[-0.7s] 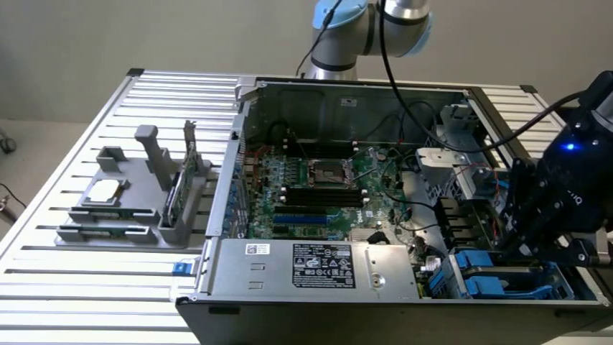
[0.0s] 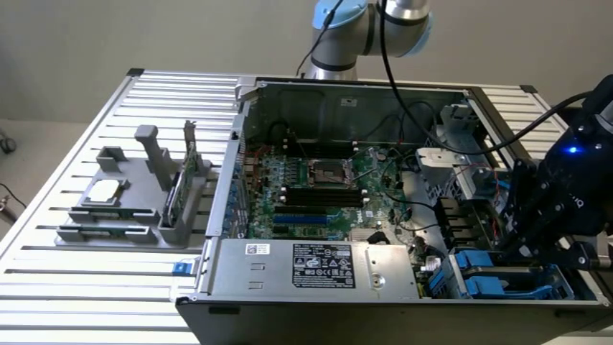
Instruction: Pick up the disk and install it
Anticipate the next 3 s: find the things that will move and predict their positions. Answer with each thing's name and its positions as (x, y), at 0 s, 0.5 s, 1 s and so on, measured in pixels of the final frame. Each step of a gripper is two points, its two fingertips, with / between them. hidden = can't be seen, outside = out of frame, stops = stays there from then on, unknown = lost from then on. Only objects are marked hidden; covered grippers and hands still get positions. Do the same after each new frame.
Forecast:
gripper: (507, 258)/(505, 253) (507, 260)/(504, 255) (506, 260)/(503, 254) (510, 261)/(505, 249) (512, 257)/(507, 245) (501, 256)/(496, 244) (492, 254)/(487, 242)

